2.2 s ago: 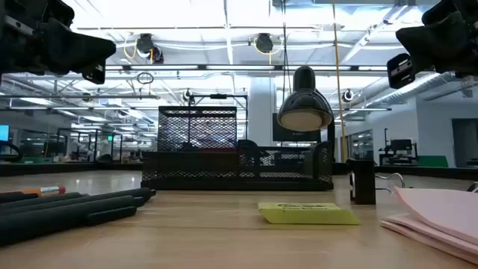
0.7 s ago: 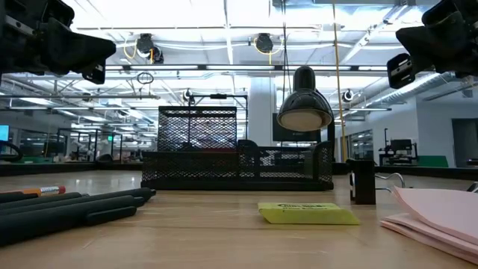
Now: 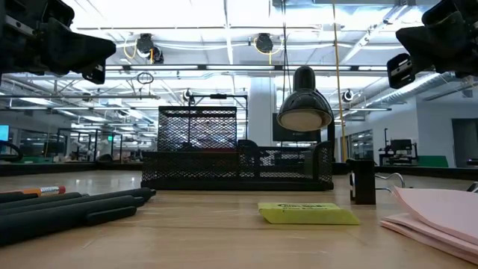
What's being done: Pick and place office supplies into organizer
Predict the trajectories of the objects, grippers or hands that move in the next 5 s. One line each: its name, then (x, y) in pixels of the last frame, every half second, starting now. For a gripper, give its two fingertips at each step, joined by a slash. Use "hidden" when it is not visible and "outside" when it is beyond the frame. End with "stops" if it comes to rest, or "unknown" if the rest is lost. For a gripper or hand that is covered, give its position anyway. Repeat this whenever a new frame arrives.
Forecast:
robot's left gripper: (116, 48)/(112, 45) (116, 48)/(112, 45) (116, 48)/(112, 45) (116, 46)/(112, 43) (115, 49)/(111, 45) (119, 59)/(117, 55) (133, 21)/(131, 18) stops
robot's right gripper: (397, 44)/(397, 44) (397, 44)/(397, 44) (397, 44)/(397, 44) (397, 44)/(397, 44) (395, 34)/(395, 34) (387, 32)/(386, 34) (382, 12)/(368, 24) outside/(338, 3) (430, 32)/(394, 58) (415, 89)/(389, 108) (411, 130)/(393, 148)

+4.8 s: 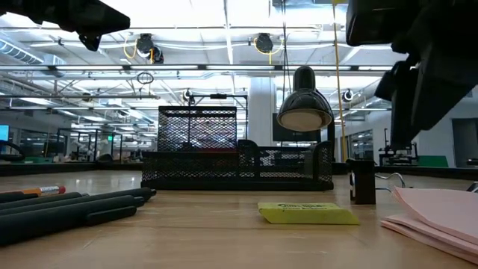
black binder clip: (369, 182) (369, 182) (366, 182) (358, 181) (332, 167) (282, 138) (233, 108) (201, 102) (196, 132) (200, 169) (200, 169)
robot's right gripper: (417, 122)/(398, 139) (409, 169)/(394, 179) (389, 177)/(380, 184) (387, 182)/(381, 184) (379, 180)/(379, 180) (337, 84)/(337, 84) (249, 80)/(249, 80) (218, 122)/(218, 122) (219, 136)/(219, 136) (219, 138)/(219, 136) (286, 99)/(273, 96)

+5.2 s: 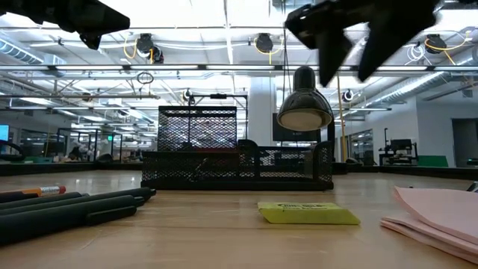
black binder clip: (473, 191) (473, 191) (473, 191) (462, 191) (417, 187) (413, 183) (413, 183) (413, 183) (406, 176) (379, 141) (287, 73)
robot's right gripper: (359, 79)/(326, 83) (445, 119)/(394, 124) outside/(446, 161) (477, 183)/(429, 179) (415, 165)/(386, 160) (445, 144)/(405, 139) (431, 144)/(400, 136) (435, 164)/(405, 154) (430, 165)/(418, 162) (417, 157)/(417, 157) (281, 38)/(281, 38)

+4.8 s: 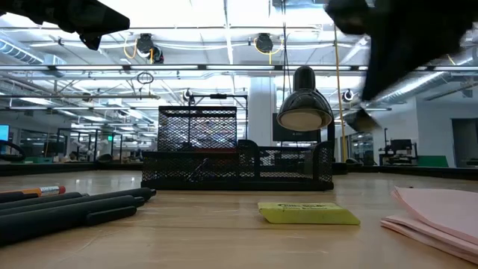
black binder clip: (362, 120) (231, 74) (205, 119) (207, 139) (211, 153) (210, 168) stops
robot's right gripper: (355, 89)/(354, 89) (230, 65)/(230, 65) (209, 115)/(209, 115) (214, 125)/(214, 125) (219, 130)/(218, 129) (234, 93)/(231, 89) (393, 40)/(364, 52) outside/(448, 104) outside outside outside

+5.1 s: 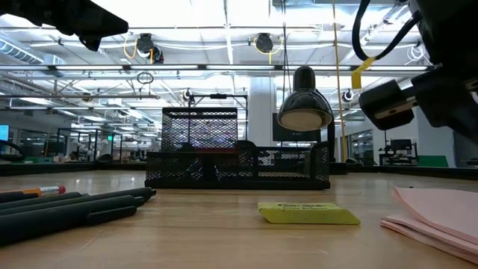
black binder clip: hidden hidden (459, 91) (254, 81) (211, 126) (217, 148) (222, 165) (223, 169) stops
robot's right gripper: outside outside (439, 42)/(438, 42) (242, 46)/(242, 46) (220, 120)/(220, 120) (228, 134)/(228, 134) (230, 106)/(229, 102) (304, 132)/(301, 131) (314, 150)/(314, 150) (327, 112)/(321, 115) (319, 141)/(298, 153)

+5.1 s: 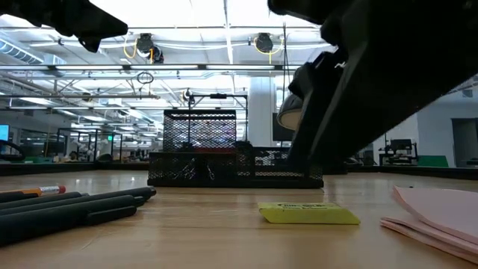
yellow eraser: (308, 214) (306, 212) (303, 211) (294, 207) (276, 198) (261, 191) (259, 192) (258, 192) (255, 192) (249, 193) (249, 193)
robot's right gripper: (317, 159)/(296, 163) (336, 219)/(315, 209) (332, 268)/(322, 258) (244, 133)/(244, 133) (236, 127)/(236, 128) (251, 170)/(259, 169) (276, 210)/(280, 203) (286, 222)/(286, 220) (260, 166)/(261, 166) (244, 158)/(244, 158) (262, 162)/(268, 162)

